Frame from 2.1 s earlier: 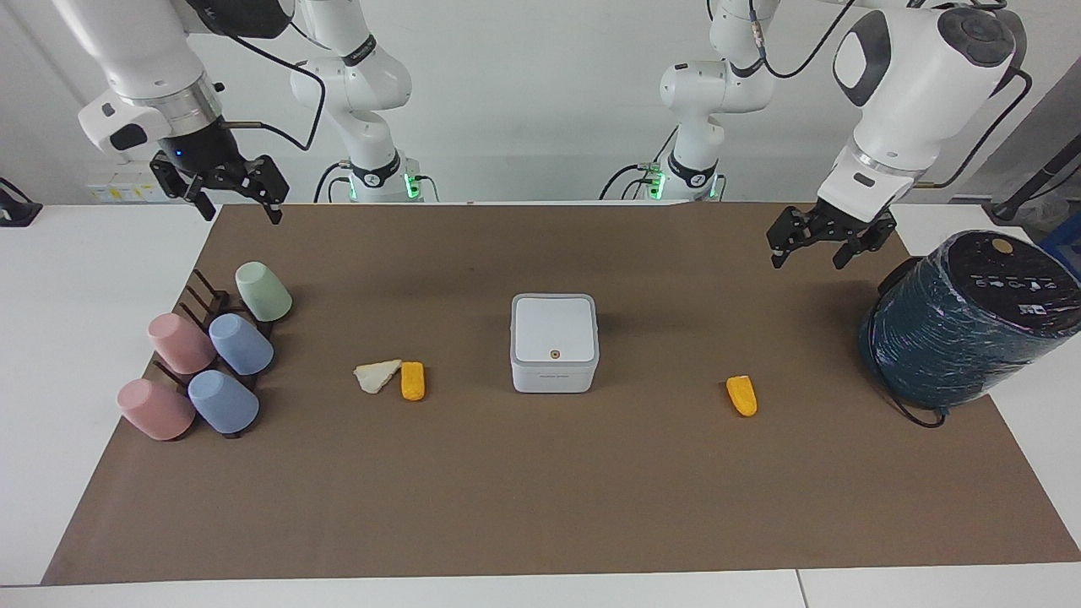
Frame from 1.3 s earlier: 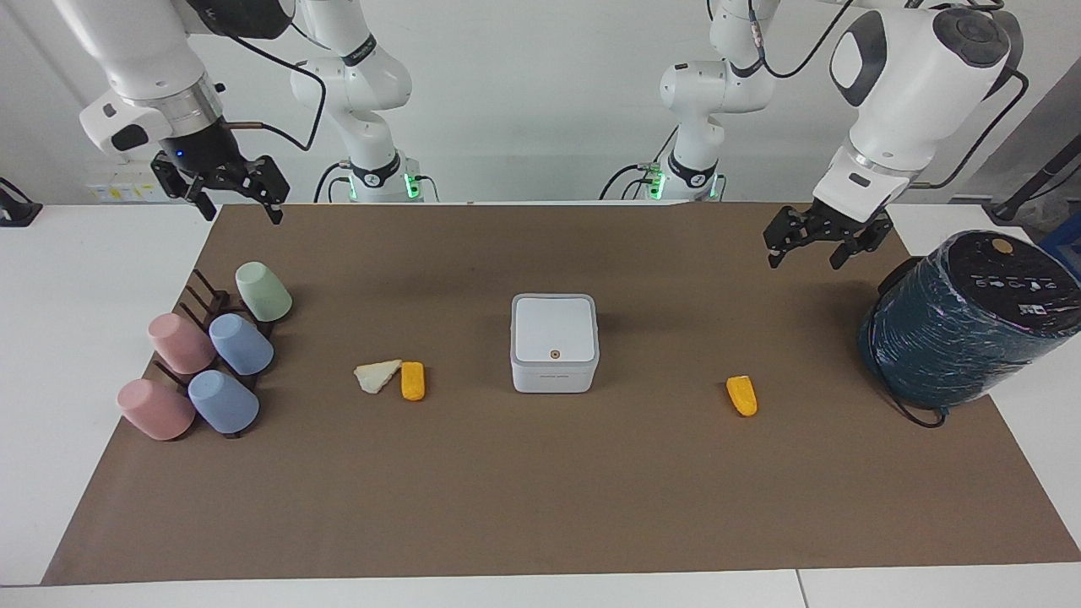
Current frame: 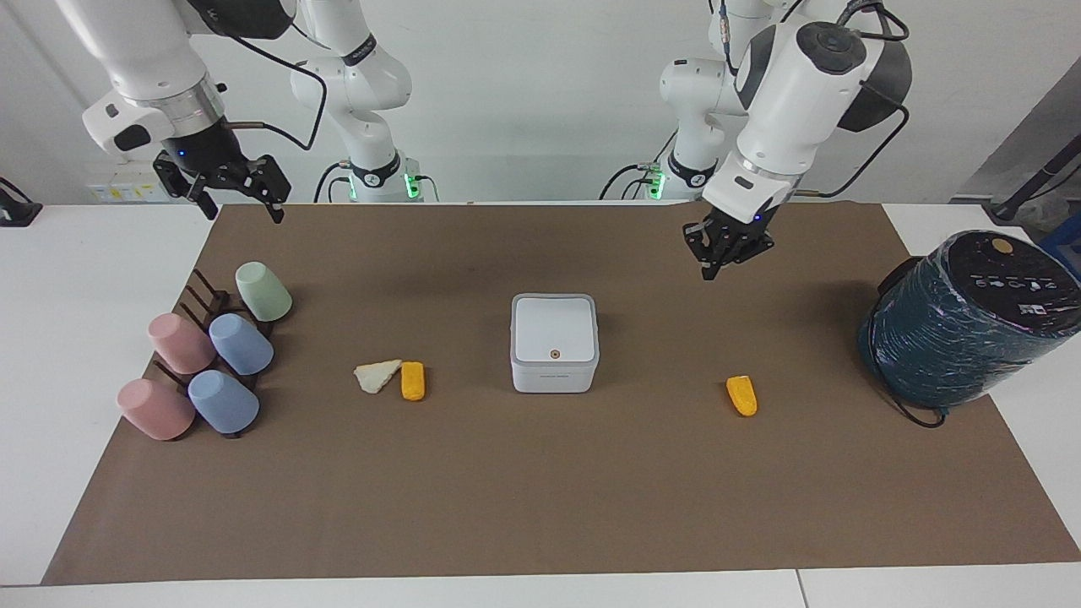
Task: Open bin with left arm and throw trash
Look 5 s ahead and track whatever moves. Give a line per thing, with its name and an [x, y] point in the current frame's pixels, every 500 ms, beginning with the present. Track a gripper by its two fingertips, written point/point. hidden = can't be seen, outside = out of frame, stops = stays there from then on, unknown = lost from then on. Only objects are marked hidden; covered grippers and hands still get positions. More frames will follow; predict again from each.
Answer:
yellow scrap: [412, 380] [412, 380] [412, 380] [413, 380] [421, 382] [412, 382] [433, 357] [484, 333] [540, 334] [545, 346] [539, 348]
robot's left gripper: [707, 276]/[708, 276] [621, 305]/[622, 305] [591, 324]/[592, 324] [557, 338]/[558, 338] [554, 347]/[554, 347] [558, 340]/[559, 341] [627, 344]/[628, 344] [702, 362]/[704, 362] [717, 375]/[754, 373] [724, 389]/[762, 387] [722, 393]/[750, 391]
robot's right gripper: [215, 215]/[276, 219] [260, 263]/[320, 261] [352, 358]/[405, 351] [383, 380]/[431, 373] [409, 381]/[434, 377] [403, 383]/[424, 380] [405, 350]/[428, 349] [479, 330]/[500, 328] [534, 333]/[554, 331] [528, 340]/[563, 336] [509, 336]/[558, 330]

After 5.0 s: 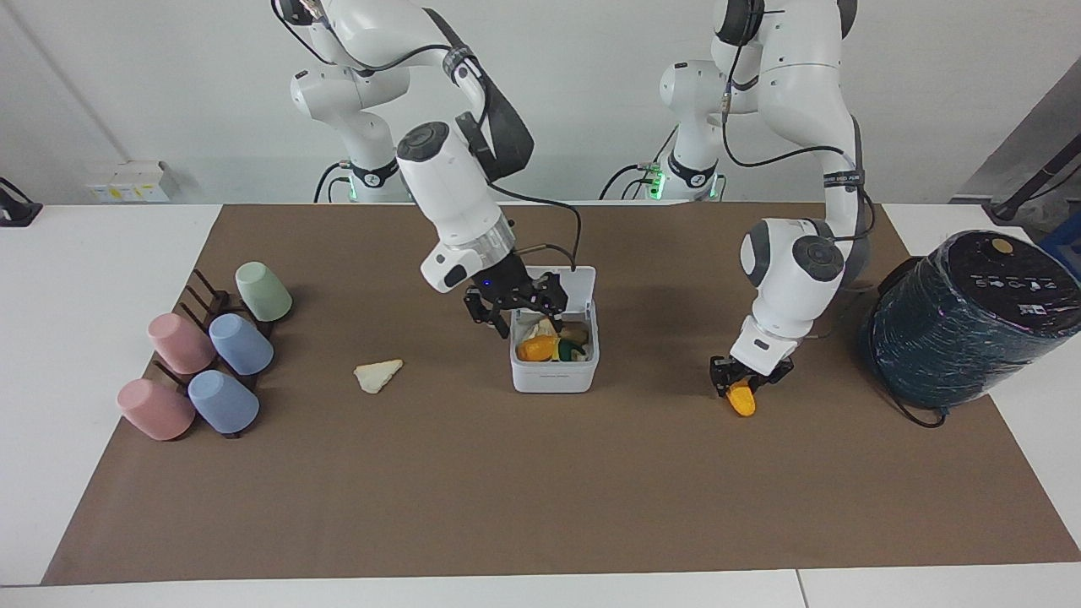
yellow scrap: [741, 397] [737, 398] [714, 393] [633, 363] [589, 345] [569, 336] stops
cream wedge-shaped scrap: [377, 375] [377, 375] [377, 375] [374, 375] [370, 375] [369, 375] [359, 359] [362, 341] [417, 337] [508, 344] [554, 343]
robot's left gripper: [722, 393]/[750, 391] [726, 394]/[744, 393] [700, 388]/[720, 388] [617, 355]/[637, 354] [561, 332]/[580, 332] [547, 327]/[577, 327] [567, 326]/[600, 324] [709, 314]/[742, 311] [794, 285]/[831, 285] [824, 259]/[862, 259] [830, 262]/[869, 263]
robot's right gripper: [509, 336]/[558, 330] [372, 348]/[427, 345] [334, 348]/[375, 364] [358, 351]/[389, 373] [366, 356]/[394, 375] [380, 362]/[388, 367] [375, 349]/[381, 352] [369, 326]/[377, 327] [452, 324]/[460, 322] [541, 328]/[549, 325] [549, 329]/[556, 327]

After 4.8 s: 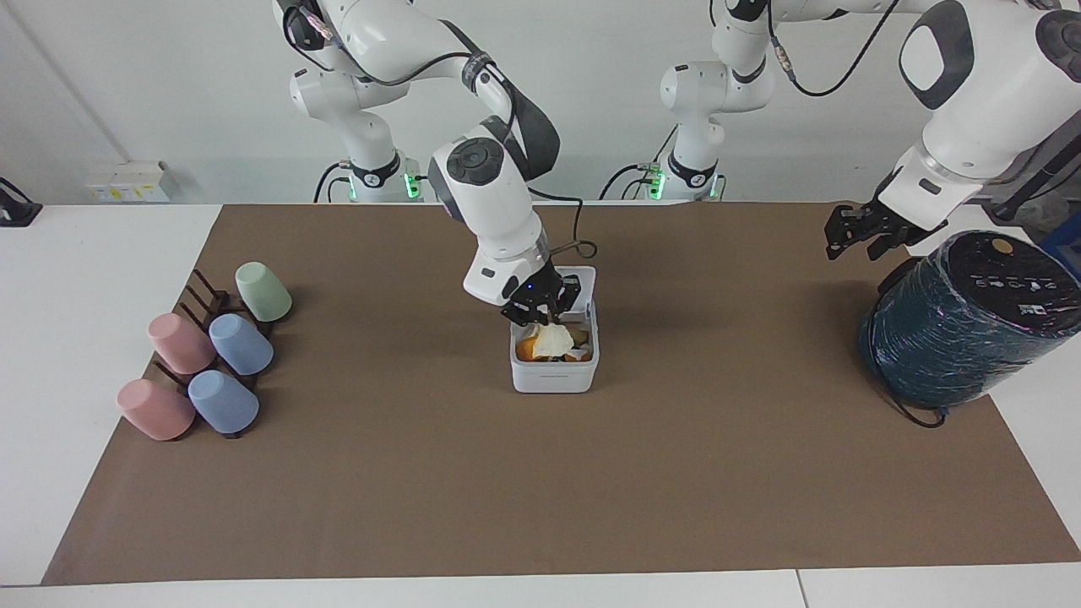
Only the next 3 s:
robot's left gripper: [834, 255]/[872, 254] [818, 275]/[857, 277] [814, 268]/[868, 273] [816, 266]/[876, 270] stops
robot's right gripper: [549, 329]/[557, 326] [536, 331]/[568, 323] [525, 329]/[575, 317] [416, 349]/[474, 347] [328, 322]/[388, 328] [238, 268]/[302, 275] [203, 224]/[266, 230]

